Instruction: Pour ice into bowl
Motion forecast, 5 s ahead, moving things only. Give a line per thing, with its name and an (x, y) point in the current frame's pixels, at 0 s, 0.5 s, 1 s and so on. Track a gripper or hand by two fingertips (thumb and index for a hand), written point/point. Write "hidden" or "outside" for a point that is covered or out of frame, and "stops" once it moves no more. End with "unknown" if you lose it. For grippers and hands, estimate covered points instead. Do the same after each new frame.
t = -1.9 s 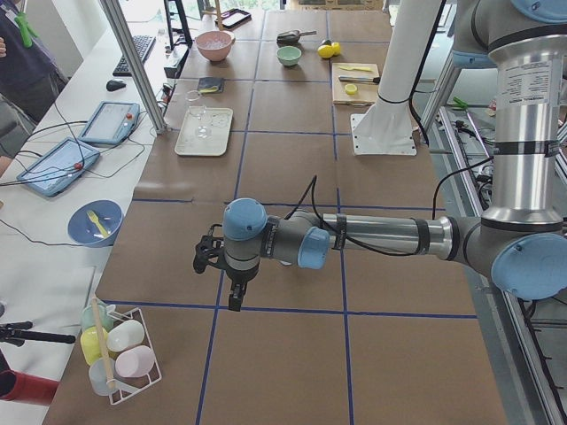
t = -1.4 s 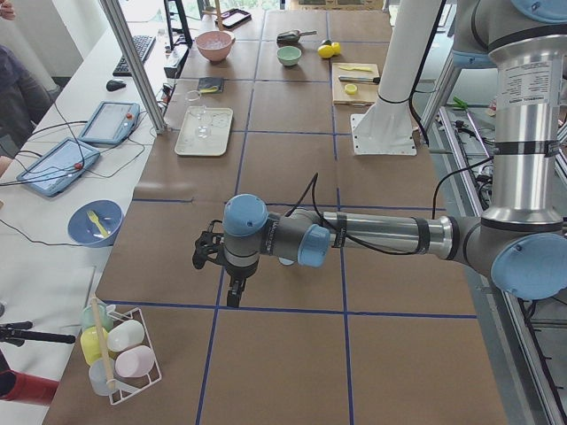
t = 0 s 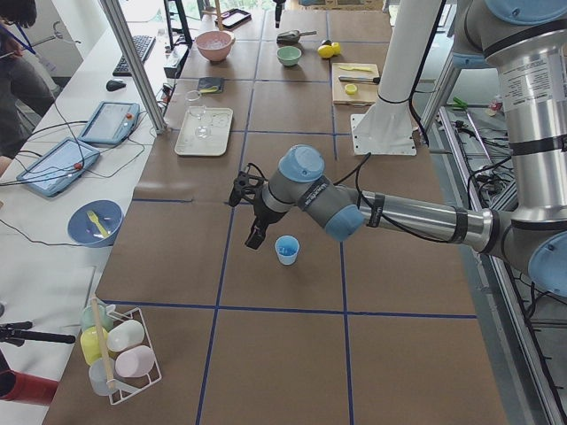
green bowl: (289, 56) (289, 56) (289, 56) (292, 57) (291, 57) (287, 54) (283, 63) (280, 83) (279, 107) (278, 130) (278, 143)
green-handled reacher stick: (34, 44) (32, 57) (31, 70) (35, 79) (32, 73) (20, 47) (20, 41) (34, 54) (54, 49) (74, 44) (81, 50)
left gripper: (251, 248)/(254, 236) (260, 245)/(263, 234) (269, 243)/(271, 231) (274, 243)/(277, 230) (281, 243)/(284, 229) (292, 245)/(294, 228) (299, 243)/(300, 224) (304, 241)/(304, 218) (307, 247)/(305, 224) (311, 254)/(307, 229) (311, 258)/(306, 233)
right gripper: (276, 27)/(278, 25) (284, 41)/(286, 38) (291, 53)/(292, 50) (292, 54)/(294, 51) (292, 53)/(293, 51) (288, 51)/(289, 49) (286, 60)/(286, 57) (284, 79)/(285, 77) (284, 102)/(285, 100) (284, 125)/(285, 122) (284, 137)/(285, 135)
hand on the left: (18, 46)/(22, 51) outside outside outside outside outside outside (10, 70)/(14, 75) (33, 67)/(37, 73) (56, 65)/(61, 72) (69, 63)/(74, 70)

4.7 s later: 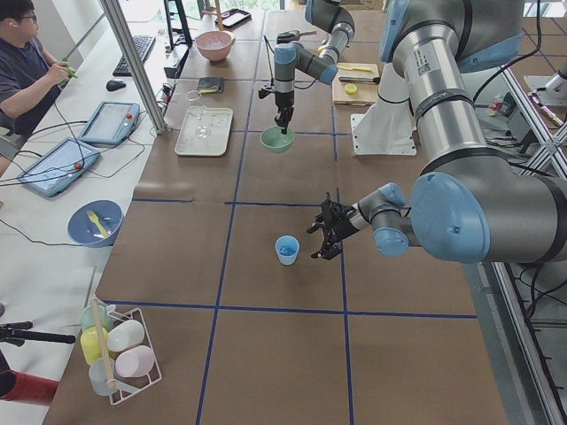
green bowl: (277, 139) (278, 145) (279, 151) (279, 153) stops
green-handled reacher stick: (81, 42) (80, 55) (81, 62) (85, 56) (90, 51) (97, 51) (103, 50) (108, 47) (111, 45) stops
left gripper: (312, 257)/(307, 231) (310, 259)/(305, 234) (307, 261)/(303, 236) (304, 265)/(301, 239) (301, 267)/(298, 241) (297, 264)/(296, 238) (294, 263)/(293, 238) (291, 266)/(290, 240) (289, 267)/(288, 241) stops
right gripper: (283, 134)/(284, 131) (285, 140)/(285, 137) (283, 142)/(284, 139) (276, 139)/(278, 135) (270, 136)/(273, 131) (272, 132)/(275, 128) (274, 125)/(277, 120) (277, 114)/(280, 109) (278, 107)/(280, 103) (277, 105)/(279, 101) (276, 102)/(278, 99)
hand on the left: (65, 64)/(70, 71) (71, 62)/(76, 69) (75, 61)/(80, 67) (74, 61)/(80, 67) (75, 61)/(80, 67) (83, 62)/(89, 67) (88, 63)/(94, 68) (90, 66)/(96, 71) (87, 65)/(93, 70) (80, 61)/(87, 66) (74, 57)/(80, 63)
hand on the right: (64, 64)/(69, 67) outside outside outside (65, 54)/(70, 57) (77, 53)/(83, 57) (88, 52)/(96, 56) (98, 53)/(109, 54) (103, 53)/(114, 52) stops

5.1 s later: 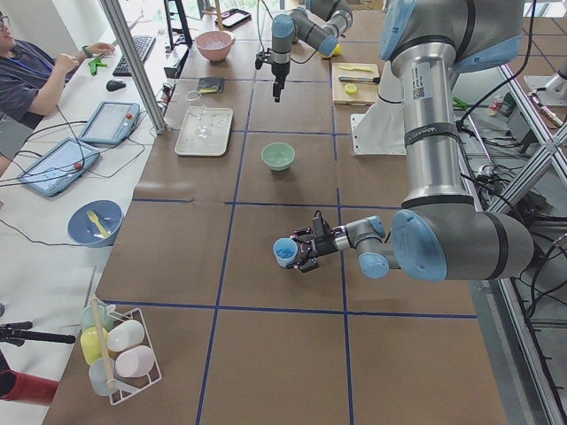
light blue cup: (285, 251) (284, 251) (283, 251) (275, 240) (272, 203) (271, 184) (270, 168) (269, 152) stops
ice cubes: (284, 251) (283, 251) (282, 251) (274, 239) (272, 201) hidden hidden hidden hidden hidden hidden
left gripper: (286, 267)/(286, 241) (283, 266)/(284, 241) (279, 264)/(281, 240) (270, 253)/(274, 230) (266, 214)/(271, 193) (265, 194)/(270, 174) (264, 177)/(269, 159) (262, 160)/(269, 143) (261, 157)/(268, 146) (261, 155)/(268, 150) (261, 150)/(269, 153)
right gripper: (276, 102)/(278, 98) (276, 102)/(278, 98) (276, 102)/(278, 98) (276, 103)/(278, 98) (279, 100)/(281, 95) (278, 98)/(281, 94) (277, 97)/(280, 93) (277, 96)/(279, 92) (278, 93)/(280, 89) stops
hand on the left: (73, 57)/(79, 62) (42, 56)/(40, 60) (13, 55)/(4, 57) (12, 53)/(4, 56) stops

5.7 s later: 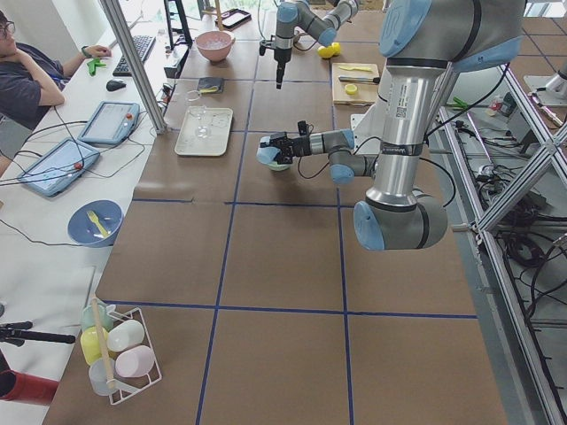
light blue cup: (268, 152) (267, 151) (267, 149) (267, 148) (267, 147) (268, 147) (269, 176) (270, 205) (272, 226) stops
left gripper: (261, 144)/(270, 158) (262, 142)/(270, 159) (262, 139)/(270, 160) (262, 138)/(269, 160) (262, 136)/(269, 159) (262, 136)/(269, 159) (264, 167)/(271, 186) (265, 197)/(272, 214) (267, 219)/(273, 233) (267, 221)/(274, 231) (268, 223)/(276, 226)

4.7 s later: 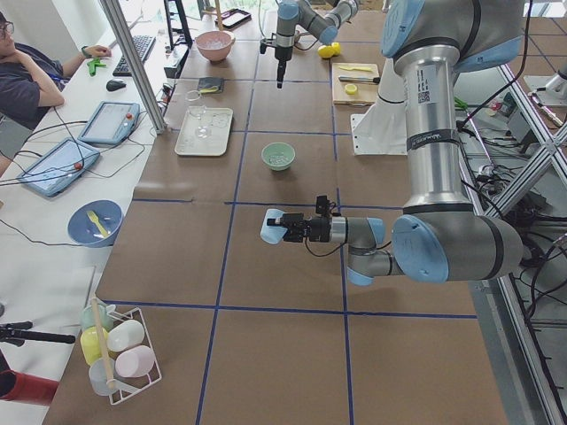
light blue cup: (274, 226) (276, 223) (278, 221) (281, 218) (281, 220) (282, 223) (281, 232) (281, 235) stops
left gripper: (268, 222)/(275, 230) (269, 224)/(277, 224) (270, 226)/(280, 217) (271, 227)/(283, 210) (272, 231)/(283, 211) (273, 234)/(283, 213) (273, 244)/(282, 222) (273, 247)/(281, 224) stops

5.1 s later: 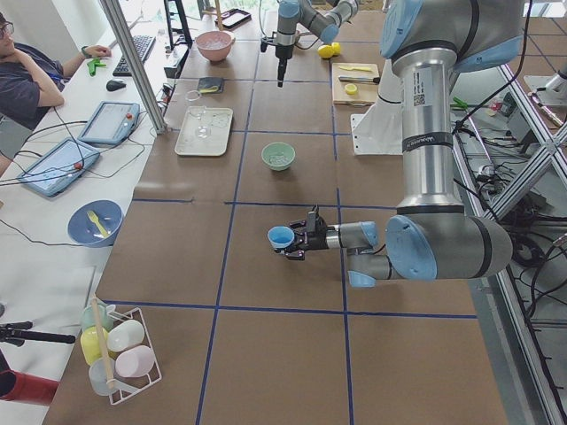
left gripper: (276, 251)/(281, 228) (277, 253)/(282, 228) (278, 254)/(283, 227) (278, 254)/(282, 226) (278, 253)/(281, 225) (275, 250)/(279, 223) (270, 238)/(275, 212) (264, 223)/(270, 200) (256, 213)/(263, 191) (240, 214)/(248, 195) (225, 214)/(234, 198)
right gripper: (279, 87)/(282, 83) (279, 87)/(282, 83) (279, 87)/(282, 83) (279, 87)/(282, 83) (279, 87)/(282, 83) (279, 87)/(282, 83) (279, 90)/(281, 86) (278, 94)/(280, 90) (277, 102)/(278, 98) (274, 121)/(276, 117) (271, 139)/(273, 135)

